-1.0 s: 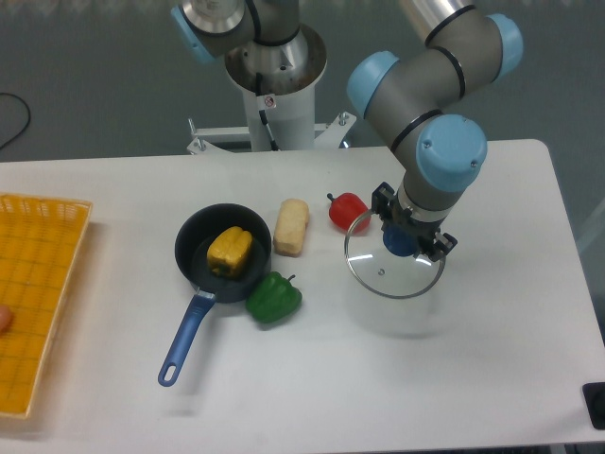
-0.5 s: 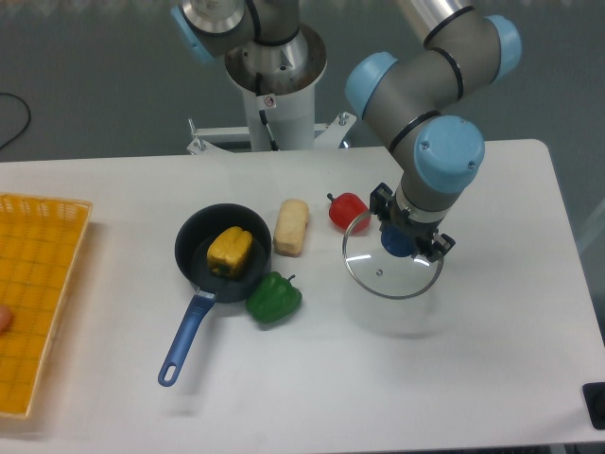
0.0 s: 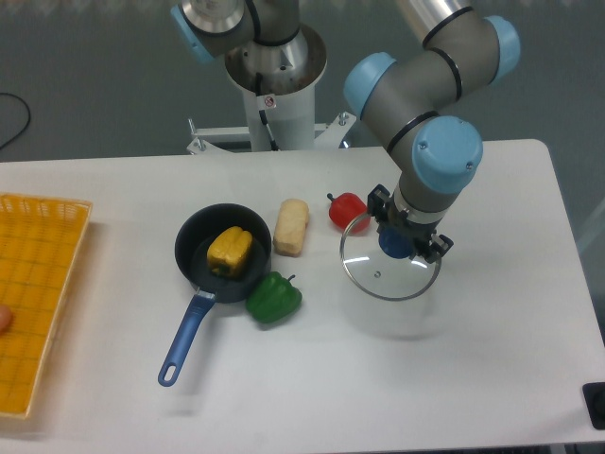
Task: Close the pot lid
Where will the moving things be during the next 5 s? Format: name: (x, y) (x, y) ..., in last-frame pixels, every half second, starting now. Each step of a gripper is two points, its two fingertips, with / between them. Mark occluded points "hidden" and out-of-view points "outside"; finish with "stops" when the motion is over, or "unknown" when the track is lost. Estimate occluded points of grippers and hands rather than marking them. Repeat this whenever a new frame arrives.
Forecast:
glass lid with blue knob: (390, 256) (358, 263) (316, 261) (273, 258) (243, 251) (225, 240) (222, 239) (223, 242) (222, 248) stops
gripper: (409, 251)/(387, 234) (377, 259)/(355, 242) (342, 258)/(320, 242) (293, 260)/(270, 244) (247, 245)/(227, 229) (232, 237)/(213, 220) (229, 236)/(210, 220) (230, 239)/(211, 223) (234, 244)/(215, 228) (239, 248)/(212, 225) (244, 250)/(209, 221)

